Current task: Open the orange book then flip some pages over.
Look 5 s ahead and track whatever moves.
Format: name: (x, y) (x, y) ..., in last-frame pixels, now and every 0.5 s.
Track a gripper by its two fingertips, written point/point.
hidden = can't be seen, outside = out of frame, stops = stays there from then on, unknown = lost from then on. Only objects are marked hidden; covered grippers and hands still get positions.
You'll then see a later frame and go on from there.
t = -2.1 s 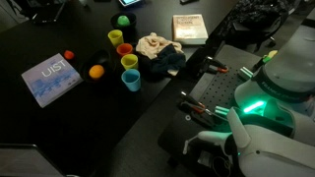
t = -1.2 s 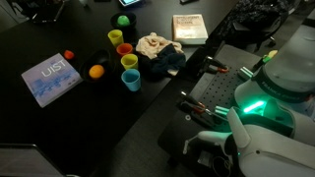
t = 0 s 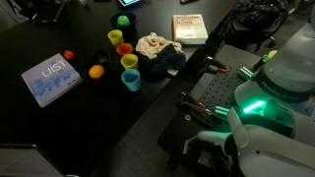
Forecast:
gripper: outside/(193, 1) (211, 8)/(195, 13) (211, 17)/(195, 21) (206, 26)/(191, 29) (210, 27)/(194, 27) (207, 26)/(193, 26) (207, 30)/(193, 29) (205, 33)/(191, 32) (205, 32)/(191, 31) (205, 26)/(191, 25) (202, 18)/(187, 17)

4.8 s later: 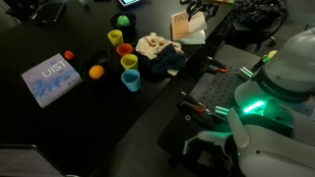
orange book: (188, 28) (188, 25) (188, 27) (184, 28) (180, 28) (177, 29) stops
gripper: (204, 22)/(189, 21) (189, 11)/(174, 13) (173, 11)/(159, 16) (164, 10)/(151, 17) (190, 4)/(176, 12) (207, 9)/(190, 14) (209, 22)/(193, 23) (205, 30)/(190, 30) (209, 37)/(194, 37) (208, 38)/(193, 37) (205, 36)/(191, 34)

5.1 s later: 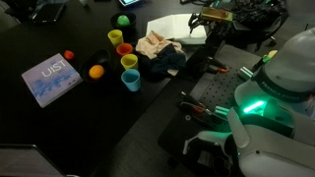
gripper: (205, 36)/(191, 33) (204, 33)/(190, 29) (201, 27)/(187, 24) (200, 23)/(185, 23) (194, 22)/(179, 24) (188, 18)/(173, 22) (177, 16)/(163, 22) (169, 20)/(156, 26) (161, 27)/(149, 34) (158, 31)/(145, 38) (153, 32)/(142, 40)

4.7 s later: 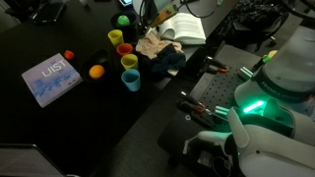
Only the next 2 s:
gripper: (157, 31)/(145, 38) (149, 30)/(138, 39) (149, 18)/(138, 28) outside/(155, 10) outside/(167, 4)

